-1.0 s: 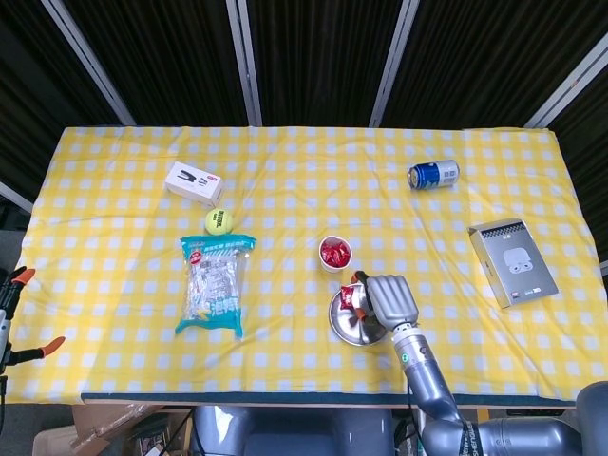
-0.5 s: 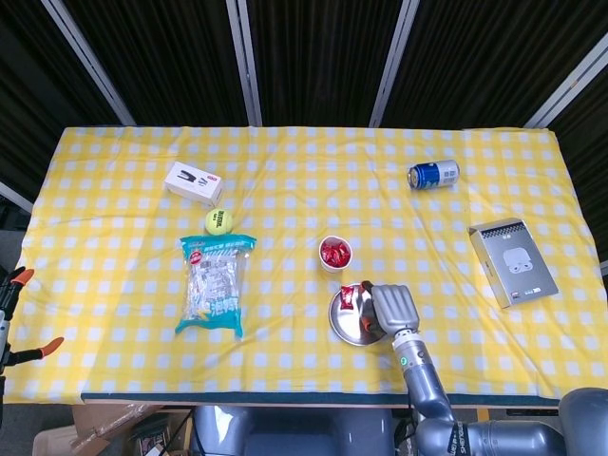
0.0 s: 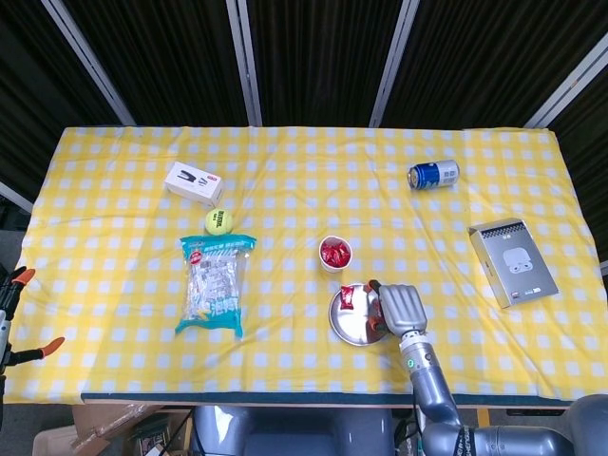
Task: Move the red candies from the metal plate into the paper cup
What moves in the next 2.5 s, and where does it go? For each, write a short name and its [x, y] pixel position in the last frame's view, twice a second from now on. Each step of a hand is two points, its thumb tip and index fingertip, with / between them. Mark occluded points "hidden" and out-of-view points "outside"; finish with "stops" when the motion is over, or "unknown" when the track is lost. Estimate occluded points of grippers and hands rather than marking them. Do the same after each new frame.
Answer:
red wrapped candy: [378, 309] [382, 308] [382, 306] [370, 291] [351, 257] [338, 251]
right robot hand: [371, 319]/[367, 290] [379, 320]/[377, 300] [380, 315]/[380, 302] [368, 298]/[368, 286] [349, 267]/[349, 254] [336, 260]/[336, 245]

